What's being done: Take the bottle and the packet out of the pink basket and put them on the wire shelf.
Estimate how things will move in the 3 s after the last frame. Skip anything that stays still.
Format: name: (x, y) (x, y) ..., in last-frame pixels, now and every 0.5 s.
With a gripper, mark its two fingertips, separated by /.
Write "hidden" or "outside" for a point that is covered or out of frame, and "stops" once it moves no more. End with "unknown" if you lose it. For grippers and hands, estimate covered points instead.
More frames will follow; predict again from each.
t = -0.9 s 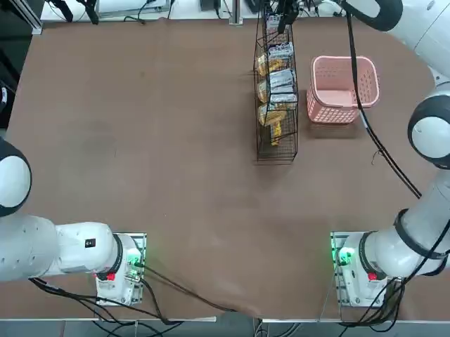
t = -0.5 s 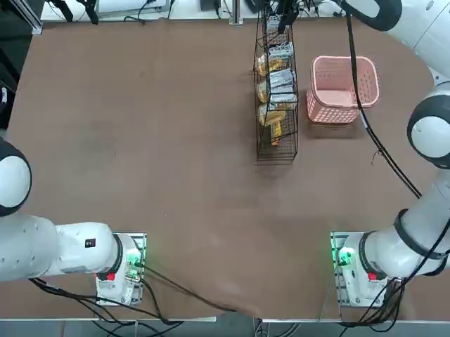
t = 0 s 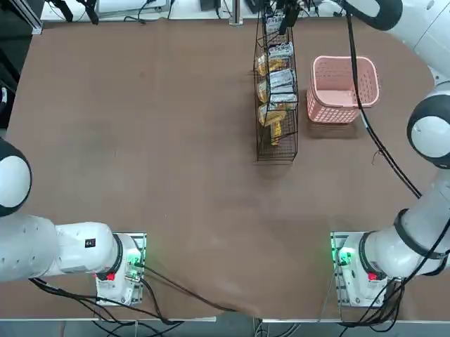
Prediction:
right gripper: (282, 34)/(271, 12) (287, 20)/(271, 2) outside outside (370, 21)/(389, 10) (377, 22)/(401, 15) (378, 19)/(404, 16)

